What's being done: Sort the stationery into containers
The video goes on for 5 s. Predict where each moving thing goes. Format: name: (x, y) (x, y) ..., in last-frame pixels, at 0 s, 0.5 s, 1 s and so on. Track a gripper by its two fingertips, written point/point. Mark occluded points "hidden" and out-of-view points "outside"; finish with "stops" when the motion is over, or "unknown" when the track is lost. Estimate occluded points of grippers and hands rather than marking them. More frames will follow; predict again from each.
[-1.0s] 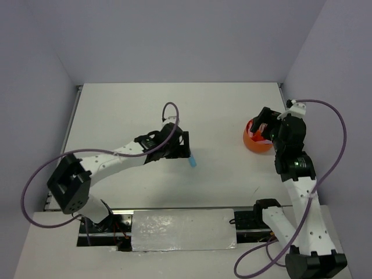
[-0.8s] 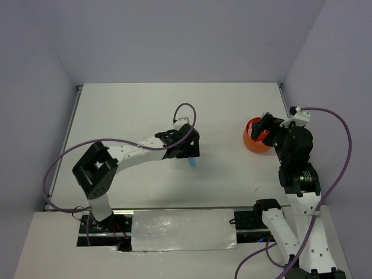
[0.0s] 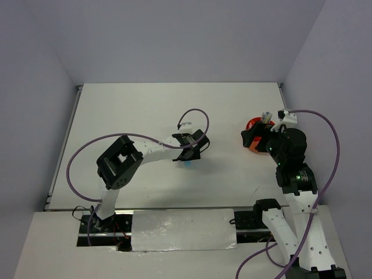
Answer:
blue highlighter: (188, 158) (186, 156) (180, 163) (183, 155) (181, 152) (182, 160) (185, 172) (186, 181) (186, 183) (185, 184) (185, 172)
robot's left gripper: (177, 157)/(193, 155) (177, 150)/(189, 149) (180, 154)/(183, 154) (182, 144)/(186, 143) (179, 146)/(183, 144) (175, 145)/(180, 143) (169, 147)/(188, 147) (174, 173)/(178, 191) (181, 186)/(182, 196) (180, 182)/(182, 186) (179, 172)/(180, 176)
robot's right gripper: (242, 131)/(262, 133) (240, 133)/(259, 134) (215, 156)/(227, 154) (187, 165)/(197, 160) (177, 158)/(185, 152) (177, 152)/(179, 151) (182, 159)/(184, 156) (186, 192)/(185, 188) (182, 192)/(182, 188) (184, 194)/(183, 183) (200, 169)/(205, 156)

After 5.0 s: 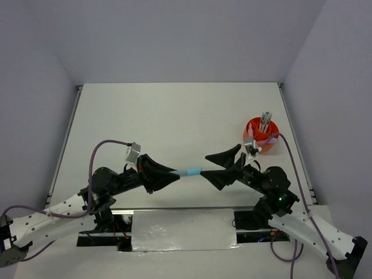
blue highlighter: (185, 173) (183, 165) (182, 163) (181, 162) (243, 134) (266, 137) (266, 140) stops
robot's left gripper: (179, 172)/(180, 176) (177, 165)/(176, 169) (176, 162)/(175, 165) (175, 162)/(175, 165) (144, 137)/(161, 135) (124, 157)/(145, 163) (131, 159)/(151, 167) (131, 159)/(151, 167) (113, 154)/(136, 154) (70, 150)/(95, 141) (54, 168)/(76, 160)
robot's right gripper: (200, 170)/(205, 155) (202, 160)/(202, 150) (194, 166)/(192, 153) (187, 155)/(187, 151) (240, 118)/(244, 119) (270, 128)/(274, 130) (269, 127)/(273, 129) (260, 124)/(278, 133) (257, 115)/(278, 121) (258, 146)/(283, 143) (270, 175)/(296, 171)

